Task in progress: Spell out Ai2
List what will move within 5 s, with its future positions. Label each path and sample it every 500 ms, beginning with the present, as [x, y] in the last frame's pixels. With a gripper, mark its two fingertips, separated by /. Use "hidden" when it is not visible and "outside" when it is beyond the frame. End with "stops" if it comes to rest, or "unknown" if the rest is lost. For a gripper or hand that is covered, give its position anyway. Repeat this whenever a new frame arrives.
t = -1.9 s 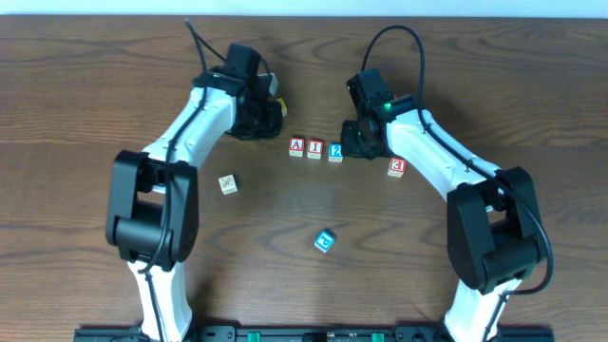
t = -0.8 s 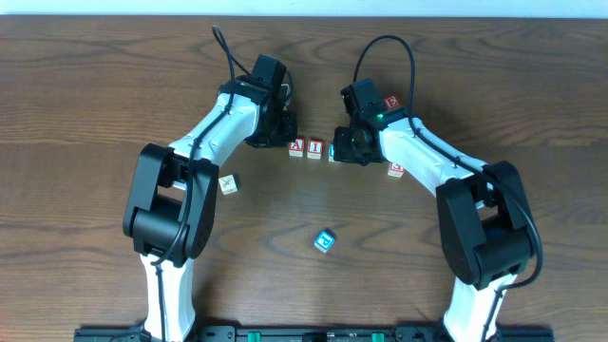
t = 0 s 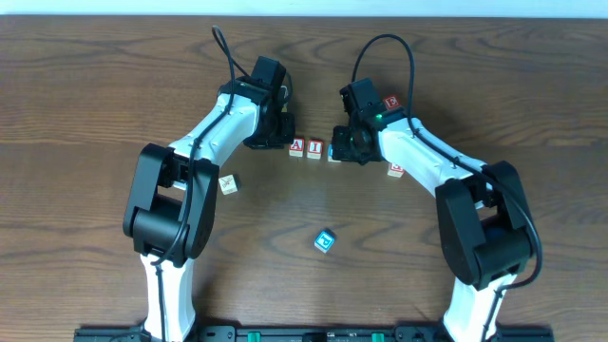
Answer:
robot's left gripper: [282, 143]/[283, 143] [287, 145]/[288, 145] [287, 145]/[288, 145] [287, 145]/[288, 145] [288, 146]/[289, 146] [284, 147]/[285, 147] [272, 150]/[272, 150] [262, 149]/[263, 149] stops
robot's right gripper: [344, 151]/[344, 151] [337, 151]/[337, 151] [336, 149]/[336, 149] [335, 148]/[335, 148] [334, 148]/[334, 148] [338, 149]/[338, 149] [345, 174]/[345, 174] [330, 168]/[330, 168] [327, 162]/[327, 162] [326, 160]/[326, 160] [335, 170]/[335, 170]

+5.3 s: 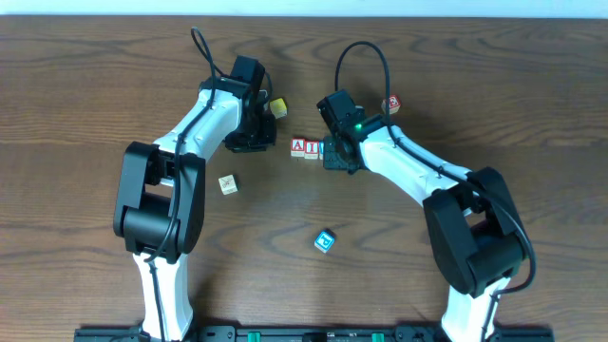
robot's left gripper: [263, 148]/[264, 148] [263, 148]/[264, 148] [263, 148]/[264, 148] [263, 148]/[264, 148] [263, 148]/[264, 148] [257, 141]/[258, 141] [249, 131]/[250, 131] [216, 175]/[246, 182] [203, 177]/[256, 190] [163, 175]/[220, 180] [131, 223]/[181, 211]
robot's right gripper: [343, 159]/[343, 159] [343, 151]/[343, 151] [338, 152]/[338, 152] [336, 152]/[336, 152] [335, 152]/[335, 152] [355, 155]/[355, 155] [400, 150]/[400, 150] [402, 209]/[452, 209] [393, 213]/[447, 212] stops

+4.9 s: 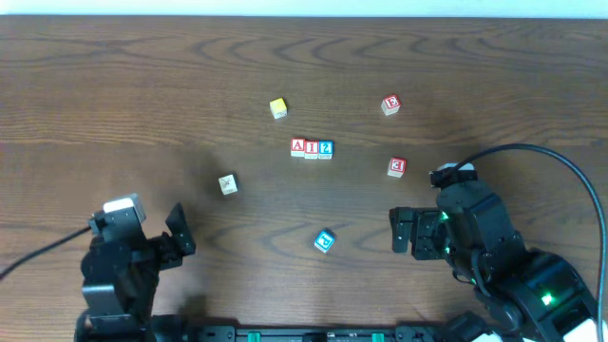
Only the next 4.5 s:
robot's left gripper: [127, 214]/[179, 204] [144, 232]/[189, 222] stops
robot's right gripper: [392, 213]/[447, 212] [392, 213]/[446, 213] [392, 213]/[446, 213] [392, 213]/[447, 213] [405, 194]/[461, 192] [424, 212]/[476, 210] [412, 237]/[460, 234] [411, 243]/[458, 240] stops

